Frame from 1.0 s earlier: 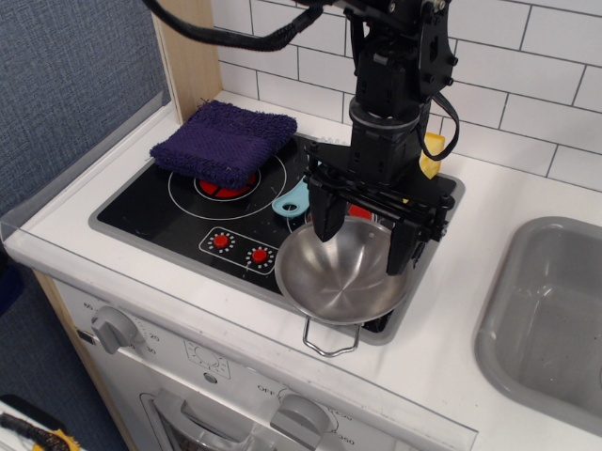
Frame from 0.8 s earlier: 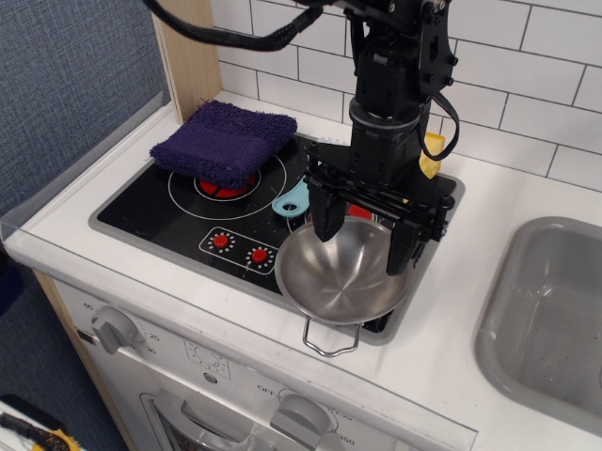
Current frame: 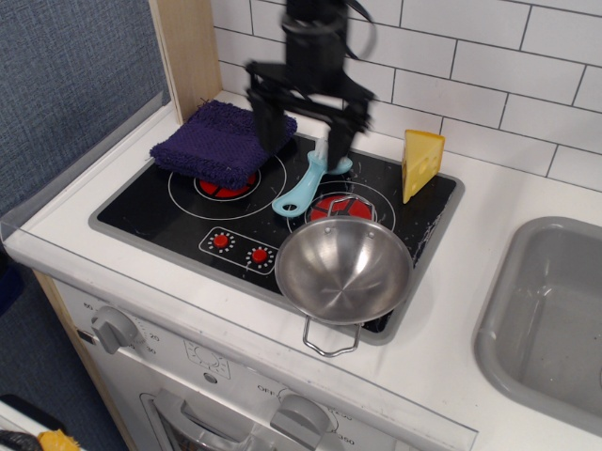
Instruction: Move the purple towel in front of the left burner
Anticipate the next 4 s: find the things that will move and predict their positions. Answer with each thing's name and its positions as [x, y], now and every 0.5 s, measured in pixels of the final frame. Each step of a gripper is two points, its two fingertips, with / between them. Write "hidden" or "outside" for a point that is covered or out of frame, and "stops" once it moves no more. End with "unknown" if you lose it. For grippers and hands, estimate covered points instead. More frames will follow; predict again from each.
purple towel: [224, 143] [224, 143] [224, 143] [224, 143] [214, 163] [173, 205] [142, 231] stops
black robot gripper: [270, 151]/[333, 171] [231, 131]/[287, 150] [207, 134]/[252, 154] [209, 135]/[251, 154] [195, 154]/[238, 174] [151, 195]/[195, 218] [119, 223]/[163, 248] [112, 222]/[160, 249] [117, 201]/[170, 230]

